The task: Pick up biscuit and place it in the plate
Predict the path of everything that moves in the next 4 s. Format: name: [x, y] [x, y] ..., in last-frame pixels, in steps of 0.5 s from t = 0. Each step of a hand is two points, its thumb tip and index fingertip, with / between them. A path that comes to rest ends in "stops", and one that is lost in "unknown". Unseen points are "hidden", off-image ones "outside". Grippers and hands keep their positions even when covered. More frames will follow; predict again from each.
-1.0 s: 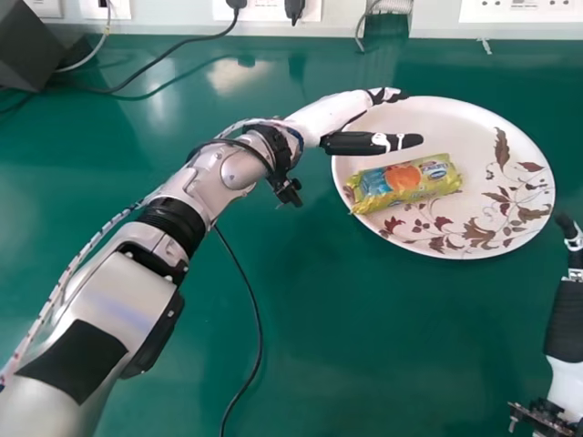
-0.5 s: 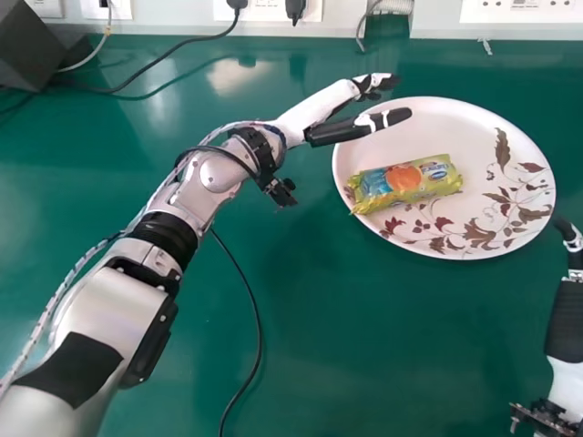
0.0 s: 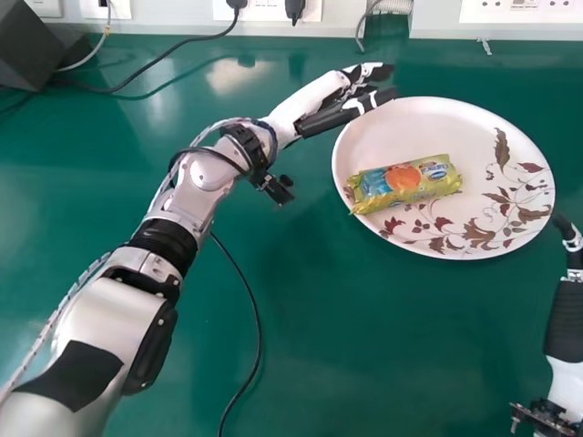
left robot hand: [396, 93]/[393, 68] [359, 68]/[373, 54] [321, 44]/[354, 39] [279, 35]/[333, 40] [235, 38]/[306, 50] [195, 49]/[275, 60] [168, 65]/[254, 72] [145, 84]/[233, 81] [123, 103]/[213, 89]

